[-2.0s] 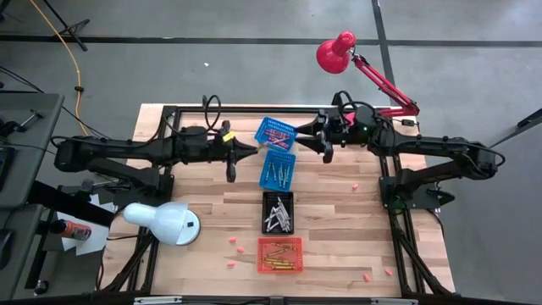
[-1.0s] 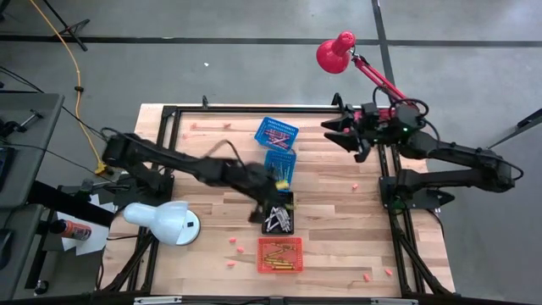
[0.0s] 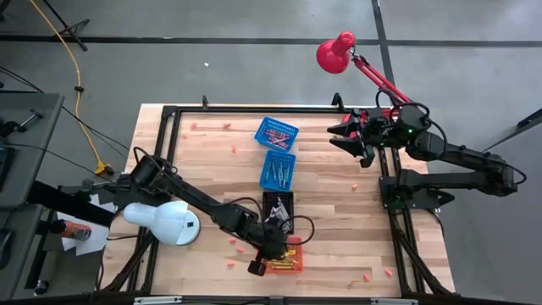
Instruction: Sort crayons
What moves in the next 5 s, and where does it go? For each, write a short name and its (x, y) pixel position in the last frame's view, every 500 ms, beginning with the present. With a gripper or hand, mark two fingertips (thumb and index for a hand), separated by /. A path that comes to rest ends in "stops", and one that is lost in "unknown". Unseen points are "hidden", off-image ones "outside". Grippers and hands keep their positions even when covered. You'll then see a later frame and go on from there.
yellow crayon: (290, 252) (287, 250) (281, 251) (275, 252) stops
robot's left gripper: (281, 255)/(281, 257) (279, 247)/(277, 254) (265, 155)/(269, 165) (261, 150)/(262, 158) (262, 153)/(262, 161) (262, 151)/(262, 158) (261, 154)/(262, 161) stops
robot's right gripper: (330, 140)/(328, 130) (330, 140)/(328, 130) (327, 140)/(325, 131) (307, 140)/(306, 133) (291, 145)/(291, 137) (291, 140)/(291, 133) (291, 136)/(291, 130) (291, 133)/(292, 127) (292, 127)/(296, 125) (331, 143)/(339, 140) (337, 147)/(344, 142)

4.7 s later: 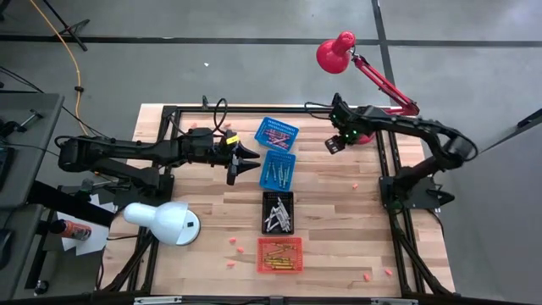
yellow crayon: (342, 147) (342, 147) (342, 148) (342, 148) (333, 147) (320, 145) (307, 144) (294, 149) (291, 160) (293, 219) hidden
robot's right gripper: (337, 146)/(345, 142) (337, 146)/(344, 141) (339, 147)/(345, 141) (336, 150)/(343, 146) (338, 148)/(341, 147) (337, 148)/(337, 147) (305, 145)/(305, 145) (294, 151)/(294, 151) (291, 152)/(291, 152) (292, 236)/(292, 236) (287, 257)/(287, 256)

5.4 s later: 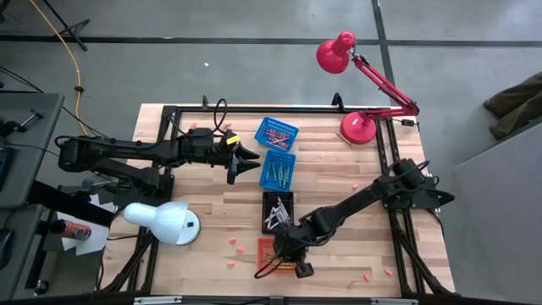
robot's left gripper: (259, 157)/(260, 164) (259, 157)/(260, 164) (259, 157)/(260, 164) (259, 157)/(260, 164) (259, 157)/(260, 164) (262, 147)/(262, 156) stops
robot's right gripper: (286, 260)/(286, 259) (289, 262)/(284, 251) (321, 221)/(321, 212) (303, 182)/(303, 176) (301, 159)/(301, 153) (301, 158)/(301, 151) (319, 145)/(325, 141) (334, 134)/(339, 130) (335, 136)/(339, 130) (337, 138)/(341, 133) (336, 142)/(339, 139)

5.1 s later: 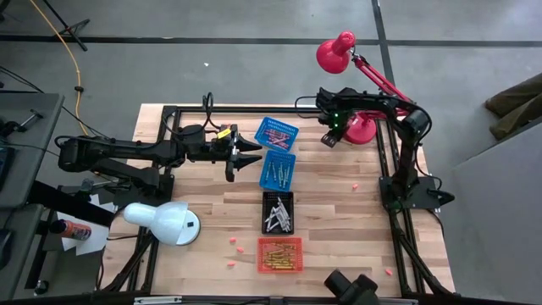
yellow crayon: (343, 140) (339, 147) (335, 154) (320, 174) (308, 176) (299, 165) (292, 173) (288, 227) (283, 244) (283, 247) (280, 251)
robot's right gripper: (336, 142)/(338, 139) (336, 152)/(336, 151) (330, 153)/(330, 153) (320, 162)/(320, 162) (297, 161)/(297, 161) (295, 150)/(295, 150) (293, 158)/(293, 158) (285, 224)/(285, 224) (279, 239)/(279, 239) stops

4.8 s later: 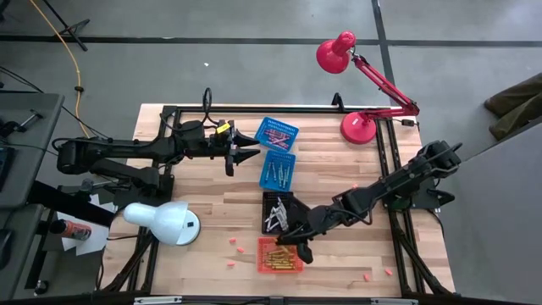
yellow crayon: (283, 247) (276, 257) (272, 259) stops
robot's left gripper: (260, 142)/(260, 150) (260, 142)/(260, 150) (260, 143)/(260, 151) (260, 143)/(260, 151) (259, 144)/(260, 152) (259, 144)/(260, 151) (259, 141)/(260, 147) (257, 137)/(256, 142) (236, 127)/(236, 127) (230, 156)/(230, 156) (217, 158)/(217, 158)
robot's right gripper: (278, 242)/(278, 242) (272, 248)/(272, 248) (273, 255)/(273, 255) (279, 258)/(275, 244) (324, 220)/(325, 209) (307, 177)/(310, 169) (304, 143)/(304, 142) (303, 148)/(303, 148) (304, 153)/(304, 153) stops

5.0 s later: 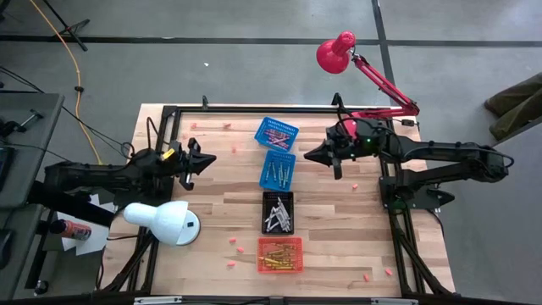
human hand: outside outside outside outside outside outside outside outside (0, 247)/(5, 242) (0, 238)/(8, 232) (0, 236)/(8, 230)
robot's right gripper: (305, 156)/(305, 156) (320, 161)/(320, 161) (347, 157)/(347, 157) (340, 164)/(340, 164) (333, 176)/(333, 176) (333, 181)/(333, 181) stops

